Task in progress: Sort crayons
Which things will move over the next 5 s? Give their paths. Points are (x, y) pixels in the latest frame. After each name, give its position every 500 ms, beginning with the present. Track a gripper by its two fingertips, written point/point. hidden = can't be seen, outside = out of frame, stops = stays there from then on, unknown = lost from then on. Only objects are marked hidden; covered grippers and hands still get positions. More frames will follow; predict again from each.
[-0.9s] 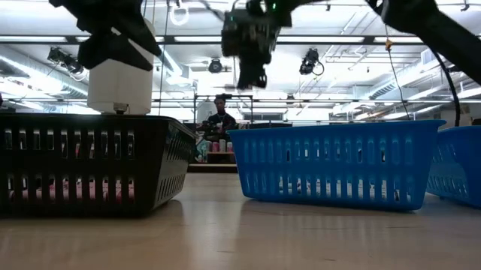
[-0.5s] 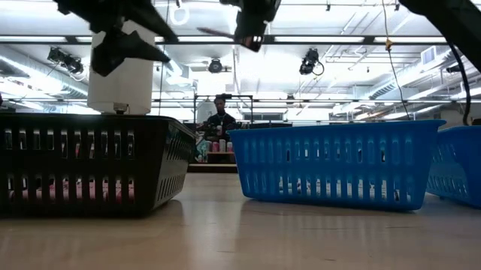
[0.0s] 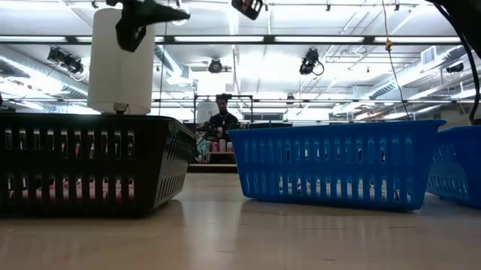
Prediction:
robot's left gripper: (189, 16)/outside outside outside outside outside (102, 12)/outside (103, 36)/(99, 17) (109, 61)/(106, 44) (123, 70)/(122, 56) (128, 81)/(130, 69) (126, 87)/(129, 75)
robot's right gripper: outside outside outside (132, 84)/(132, 84) (131, 71)/(140, 86) (174, 42)/(179, 53) (199, 66)/(202, 73) (263, 81)/(265, 89) (300, 69)/(302, 77) (323, 71)/(325, 79) (333, 98)/(334, 106)

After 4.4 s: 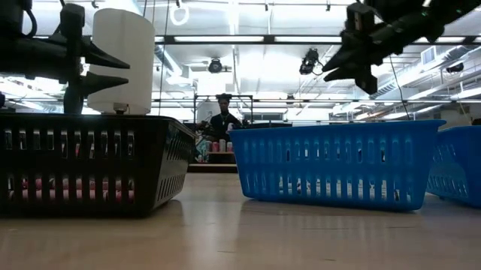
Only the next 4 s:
robot's left gripper: (128, 79)/(130, 66) (127, 86)/(129, 74) (124, 89)/(127, 78) stops
robot's right gripper: (322, 70)/(324, 78) (331, 94)/(333, 102) (345, 122)/(347, 130) (372, 164)/(372, 167) stops

